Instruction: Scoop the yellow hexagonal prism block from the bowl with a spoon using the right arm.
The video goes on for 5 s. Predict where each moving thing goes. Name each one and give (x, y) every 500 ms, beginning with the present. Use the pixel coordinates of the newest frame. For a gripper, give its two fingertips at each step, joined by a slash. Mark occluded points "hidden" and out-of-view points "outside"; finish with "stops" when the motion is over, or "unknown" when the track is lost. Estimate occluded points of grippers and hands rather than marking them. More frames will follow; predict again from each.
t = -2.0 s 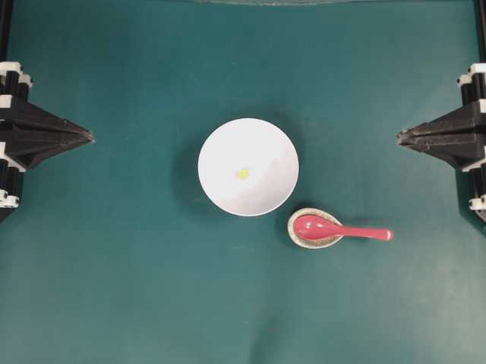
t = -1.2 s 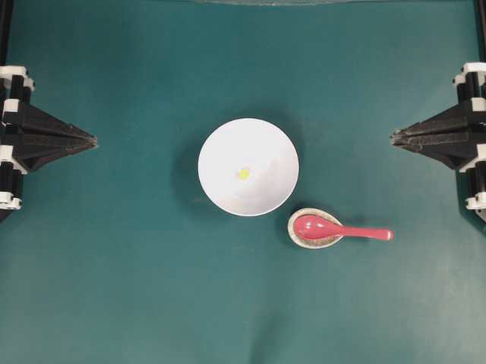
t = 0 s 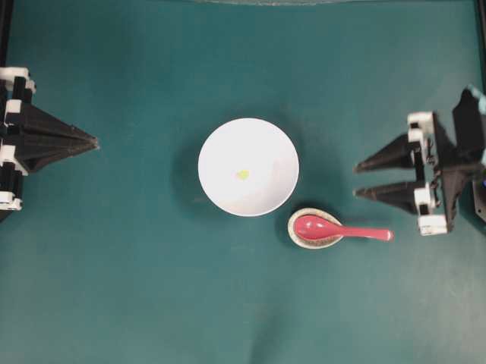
red spoon: (336, 230) (336, 230) (336, 230) (336, 230) (336, 230) (336, 230) (336, 230) (336, 231) (333, 222) (320, 187) (317, 161)
robot's right gripper: (365, 197)/(362, 154) (352, 234)/(350, 194) (357, 254)/(355, 214) (355, 248)/(356, 209) (357, 248)/(357, 208) (358, 250)/(357, 211) (357, 248)/(357, 214) (357, 244)/(357, 218) (358, 238)/(357, 210) (340, 202)/(341, 172) (341, 172)/(341, 144)

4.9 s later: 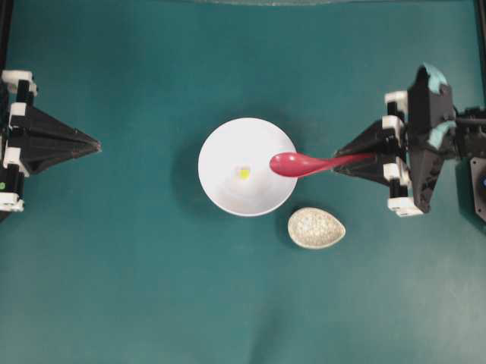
red spoon: (316, 163) (320, 153) (298, 162) (289, 166) (280, 169) (268, 165) (256, 161) (246, 155) (239, 151) (239, 149) (244, 148)
yellow hexagonal block: (244, 174) (244, 174) (244, 174) (244, 174) (244, 174) (234, 170) (225, 167) (216, 161) (214, 155) (216, 152) (220, 152)
robot's right gripper: (340, 176)/(341, 148) (343, 163)/(340, 133) (319, 170)/(314, 141) (302, 175)/(297, 148) (301, 174)/(296, 148) (293, 172)/(289, 146) (278, 168)/(275, 142) (265, 160)/(263, 135) (256, 154)/(257, 128) (254, 152)/(255, 126) (262, 153)/(262, 126)

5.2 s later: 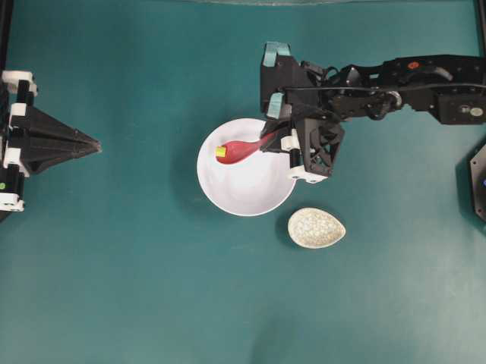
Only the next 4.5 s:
red spoon: (247, 148) (243, 134) (262, 114) (279, 98) (283, 104) (287, 109) (286, 106) (296, 128) (289, 120) (277, 111)
yellow hexagonal block: (221, 152) (211, 137) (228, 114) (242, 97) (247, 104) (251, 110) (250, 106) (261, 132) (254, 121) (242, 113)
robot's right gripper: (264, 154)/(264, 127) (262, 145)/(262, 116) (268, 126)/(270, 94) (307, 114)/(310, 78) (311, 113)/(313, 77) (314, 126)/(315, 90) (312, 121)/(314, 85) (320, 140)/(319, 106) (318, 139)/(317, 105) (304, 124)/(305, 89)

